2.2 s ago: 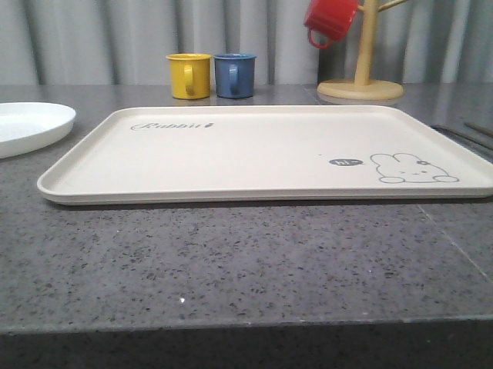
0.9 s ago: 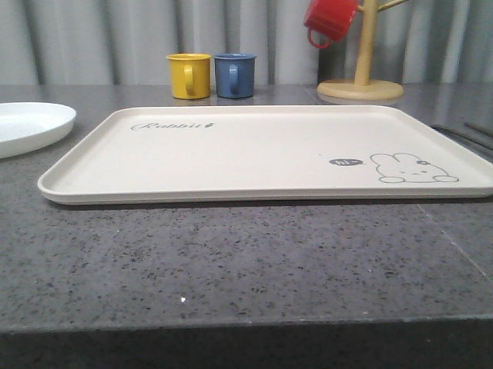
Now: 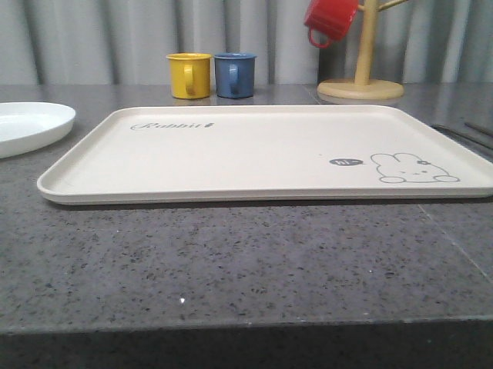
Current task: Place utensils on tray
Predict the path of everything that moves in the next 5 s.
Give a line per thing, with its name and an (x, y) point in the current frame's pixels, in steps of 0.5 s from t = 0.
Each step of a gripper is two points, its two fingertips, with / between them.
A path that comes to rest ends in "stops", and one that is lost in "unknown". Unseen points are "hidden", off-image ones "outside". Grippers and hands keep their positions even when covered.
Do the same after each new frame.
white plate: (31, 128) (31, 128) (31, 128) (31, 128) (31, 128) (31, 129) (70, 114) (155, 78) (199, 150) stops
robot's left gripper: outside outside outside outside outside outside outside (97, 54)/(98, 54) (144, 124)/(145, 124) (131, 75)/(155, 66) outside

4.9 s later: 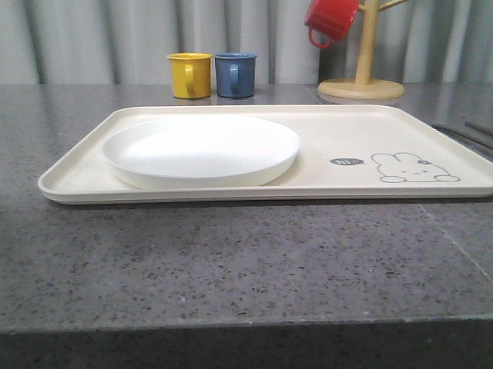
metal fork: (465, 138) (465, 138) (465, 138) (465, 138) (466, 138) (466, 138) (445, 127) (374, 93) (343, 145) (339, 150) (339, 151)
robot's right gripper: outside outside outside outside outside (486, 145)/outside outside (370, 75)/(376, 75) (337, 129)/(343, 129) (326, 131)/(345, 133) (362, 69)/(383, 68)

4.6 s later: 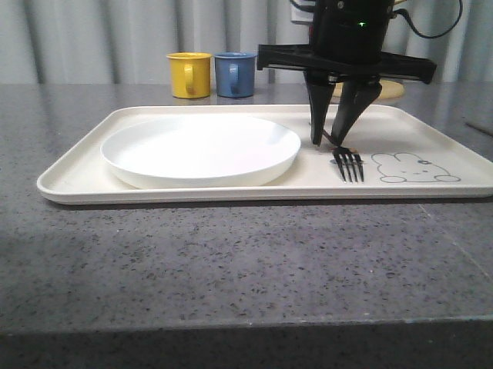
pair of metal chopsticks: (481, 129) (481, 129) (481, 129) (481, 129) (481, 129) (446, 115) (386, 118) (377, 148) stops
robot's right gripper: (326, 131)/(345, 133) (386, 47)/(407, 46) outside outside outside outside (395, 120)/(409, 123) (379, 135)/(418, 143) outside outside outside

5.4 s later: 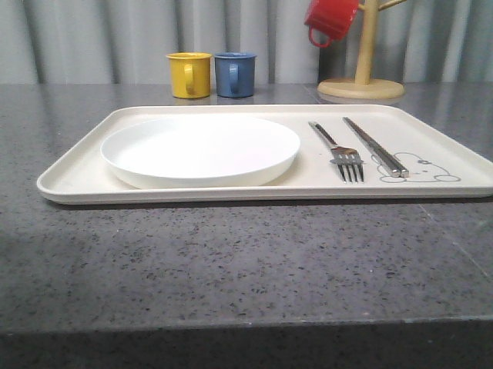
metal spoon: hidden (479, 95) (437, 128) (430, 151) stops
robot's right gripper: outside outside (435, 116)/(442, 118) (413, 127)/(447, 134) outside outside outside outside stops

